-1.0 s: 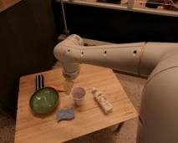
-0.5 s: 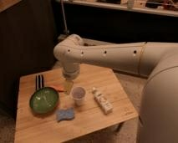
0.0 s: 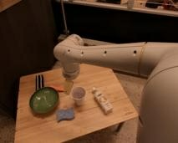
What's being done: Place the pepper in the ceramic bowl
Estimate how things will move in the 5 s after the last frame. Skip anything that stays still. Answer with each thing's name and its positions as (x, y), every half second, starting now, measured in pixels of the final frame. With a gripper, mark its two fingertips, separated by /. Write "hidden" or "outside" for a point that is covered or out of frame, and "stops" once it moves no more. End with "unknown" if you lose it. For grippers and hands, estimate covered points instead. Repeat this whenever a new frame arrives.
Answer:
robot's right gripper: (67, 93)/(75, 75) (67, 93)/(75, 75) (67, 93)/(75, 75) (67, 93)/(76, 75) (68, 89)/(77, 71) (67, 86)/(75, 69) (65, 85)/(69, 69) (64, 92)/(68, 77) (61, 94)/(65, 79) (62, 96)/(66, 81) (61, 95)/(65, 81)

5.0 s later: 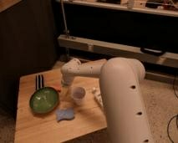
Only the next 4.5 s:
orange toy carrot: (58, 89) (58, 89) (58, 89) (58, 89) (58, 89) (58, 89) (55, 81) (51, 80) (45, 88) (41, 93)
robot's right gripper: (61, 95)/(65, 81) (61, 96)/(65, 82) (60, 95)/(63, 85) (60, 95)/(63, 86) (61, 93)/(62, 88) (62, 90)/(62, 89) (62, 80)/(63, 79) (59, 79)/(59, 79) (52, 93)/(54, 88) (48, 101)/(50, 87)

